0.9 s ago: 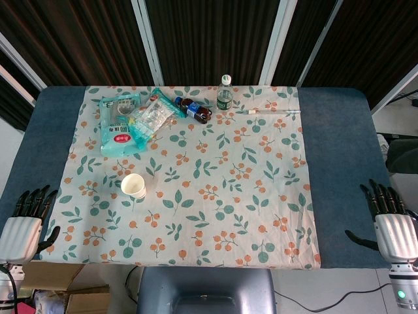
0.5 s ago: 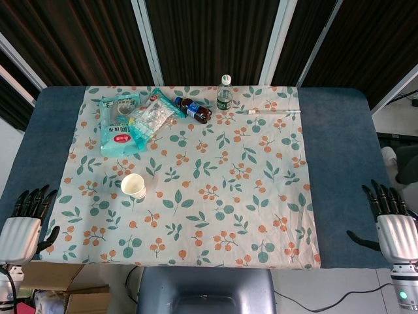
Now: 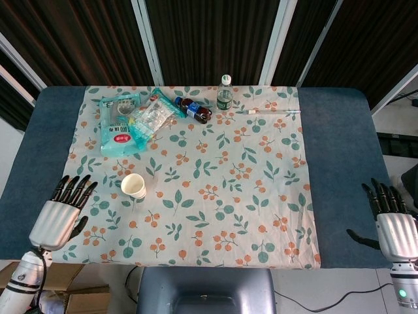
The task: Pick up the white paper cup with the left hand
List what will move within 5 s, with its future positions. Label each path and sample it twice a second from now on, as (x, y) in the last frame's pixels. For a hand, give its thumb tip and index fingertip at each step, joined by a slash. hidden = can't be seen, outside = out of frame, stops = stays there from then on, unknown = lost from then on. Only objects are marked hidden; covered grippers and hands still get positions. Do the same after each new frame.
white paper cup: (134, 186) (134, 186) (134, 186) (134, 186) (134, 187) (137, 187) (146, 190) (147, 191) (143, 192) (143, 191) (145, 189)
left robot hand: (86, 217)/(97, 183) (122, 208)/(135, 180) (141, 201)/(156, 178) (137, 199)/(151, 176) (137, 198)/(150, 180) (138, 199)/(150, 180) (141, 200)/(152, 177) (142, 199)/(149, 175) (139, 201)/(148, 174) (146, 202)/(162, 182) (148, 203)/(170, 188)

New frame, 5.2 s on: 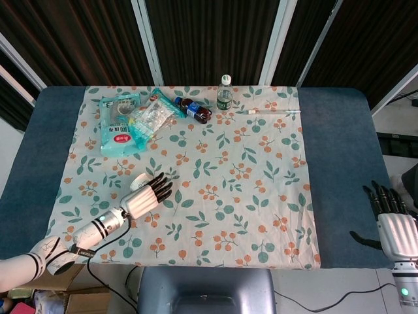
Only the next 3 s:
left robot hand: (148, 203)/(171, 191) (147, 201)/(169, 184) (146, 200)/(164, 184) (146, 197)/(158, 181) (144, 194)/(150, 173) (143, 195)/(145, 167) (119, 195)/(123, 162)

